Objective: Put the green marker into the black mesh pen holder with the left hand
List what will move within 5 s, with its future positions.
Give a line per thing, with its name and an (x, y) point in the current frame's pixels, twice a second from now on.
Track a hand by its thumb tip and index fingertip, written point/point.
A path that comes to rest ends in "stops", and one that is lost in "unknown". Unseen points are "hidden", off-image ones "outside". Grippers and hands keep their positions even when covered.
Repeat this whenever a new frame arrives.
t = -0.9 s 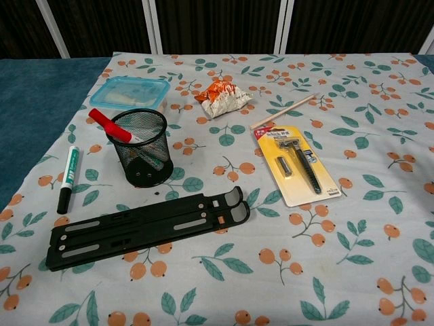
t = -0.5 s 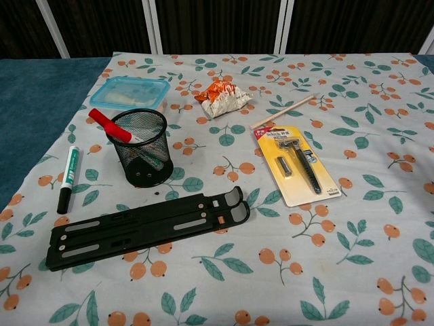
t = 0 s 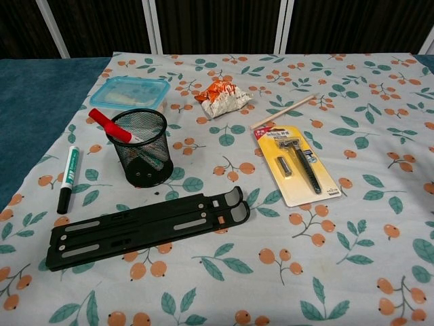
green marker with black cap: (68, 180) (68, 180) (68, 180) (68, 180) (68, 180) (68, 180) (68, 180) (66, 181) (62, 174) (52, 151) (41, 57)
left robot hand: outside outside (0, 112)/(54, 84) (9, 154)/(55, 124) (36, 174)/(70, 153) (53, 182)/(81, 167) (56, 187)/(79, 175) (57, 188)/(74, 179) (59, 182)/(69, 173) (53, 159)/(59, 147) (41, 66)/(41, 48)

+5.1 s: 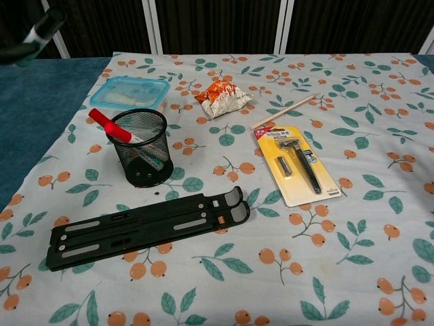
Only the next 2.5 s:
green marker with black cap: (39, 38) (130, 39) (154, 65) (149, 95) (145, 126) (146, 143)
marker with red cap: (126, 139) (126, 139) (126, 139) (125, 136) (122, 130) (121, 139)
left robot hand: (39, 47)/(37, 29) (134, 39)/(132, 19) (156, 69)/(149, 53) (150, 96)/(148, 81) (139, 105)/(148, 88) (132, 85)/(145, 54)

